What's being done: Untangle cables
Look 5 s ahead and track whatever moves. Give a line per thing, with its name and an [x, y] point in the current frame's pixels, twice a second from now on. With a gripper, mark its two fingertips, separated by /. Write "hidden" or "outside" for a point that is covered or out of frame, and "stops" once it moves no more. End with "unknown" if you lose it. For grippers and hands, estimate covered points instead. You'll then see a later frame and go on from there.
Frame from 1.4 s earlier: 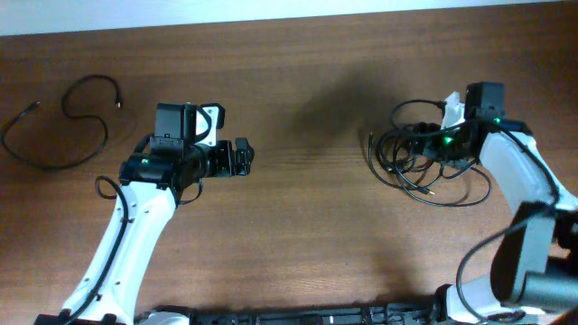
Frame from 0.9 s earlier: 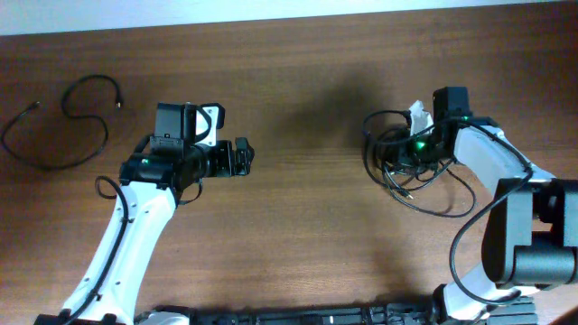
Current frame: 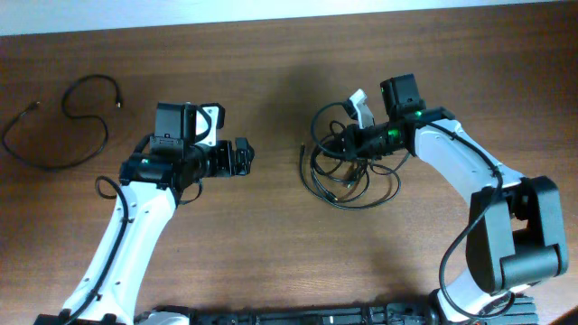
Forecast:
black cable with large plugs: [346, 172] [328, 168] [309, 165] [290, 161] [268, 152] [246, 143] [222, 116] [207, 107] [203, 121] [196, 119] [172, 120]
black cable with small plugs: [353, 174] [334, 172] [314, 169] [294, 165] [271, 155] [248, 146] [228, 120] [217, 120] [215, 145] [212, 148] [199, 149]
robot's left gripper: [213, 154]/[253, 152] [213, 156]/[253, 154] [196, 170]/[242, 175] [198, 172]/[243, 176] [187, 170]/[234, 173] [206, 162]/[244, 149] [224, 128]/[224, 128] [193, 76]/[193, 76] [193, 77]/[193, 77] [192, 76]/[192, 76] [166, 66]/[166, 66]
robot's right gripper: [326, 153]/[326, 153] [332, 153]/[332, 153] [299, 152]/[299, 152] [255, 128]/[255, 128] [327, 132]/[367, 134] [354, 140]/[396, 147] [332, 125]/[367, 129] [279, 145]/[312, 147] [247, 153]/[268, 147] [232, 122]/[261, 110] [229, 143]/[266, 135]

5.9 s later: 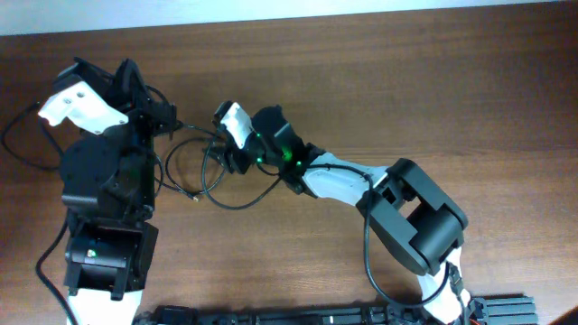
black cable with large plugs: [149, 131] [163, 138] [177, 145] [179, 128] [176, 63] [118, 107] [133, 117] [170, 111] [176, 110] stops
black cable with small plugs: [188, 158] [268, 139] [349, 120] [376, 117] [362, 122] [433, 125] [433, 129] [411, 131] [374, 135] [335, 150] [321, 159]
robot's left gripper: [132, 66]/[132, 66] [137, 103]/[137, 103] [86, 136]/[86, 136] [41, 60]/[41, 60] outside outside [104, 9]/[104, 9] [177, 83]/[197, 75] [138, 72]/[179, 54] [187, 90]/[227, 70] [201, 92]/[242, 76]
robot's right gripper: [204, 149]/[217, 130] [295, 112]/[295, 112] [494, 109]/[494, 109] [421, 132]/[421, 132] [426, 166]/[426, 166] [489, 185]/[489, 185] [472, 177]/[472, 177] [434, 160]/[434, 160] [388, 148]/[388, 148] [340, 153]/[340, 152] [340, 143]/[373, 142]

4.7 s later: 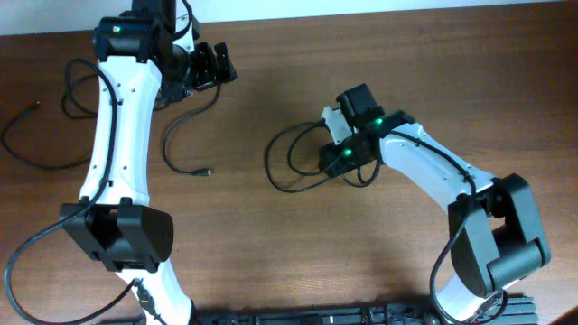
black cable with small plugs: [320, 160] [322, 159] [321, 152] [316, 138] [312, 125] [207, 175] [102, 225] [82, 231] [84, 226] stops
robot's left gripper: [196, 91]/[237, 74] [235, 102]/[278, 94] [317, 151]/[357, 161] [327, 165]/[359, 181] [318, 135]/[318, 135] [96, 130]/[96, 130] [49, 215]/[49, 215] [75, 238]/[72, 202] [68, 171]/[72, 127] [48, 162]/[76, 119] [76, 170]/[137, 153]
robot's right gripper: [322, 166]/[338, 159] [391, 125]/[430, 140] [440, 133]/[475, 158] [442, 135]/[478, 160] stops

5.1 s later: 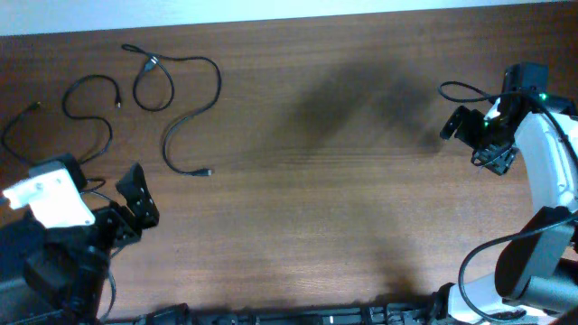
robot's left gripper: [80, 185]/[140, 167] [113, 266]/[170, 247] outside outside [71, 270]/[136, 249] [102, 202]/[157, 189] [130, 195]/[173, 182] [131, 202]/[173, 186] [131, 202]/[173, 187] [138, 200]/[180, 186] [138, 200]/[180, 186]

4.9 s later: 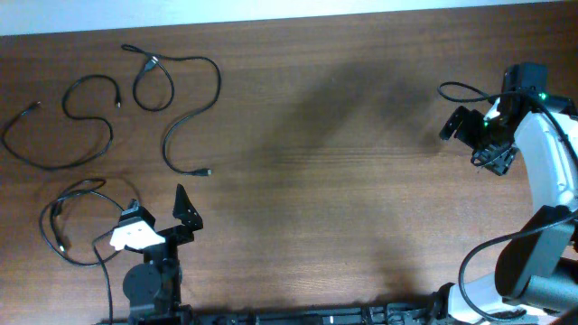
robot's right gripper: [443, 136]/[479, 161] [443, 136]/[479, 161] [445, 133]/[482, 158] [461, 118]/[500, 145] [478, 114]/[521, 142] [477, 162]/[532, 173] [491, 213]/[549, 218] [451, 182]/[508, 174] [418, 170]/[465, 165] [416, 174]/[462, 175] [417, 174]/[462, 175]

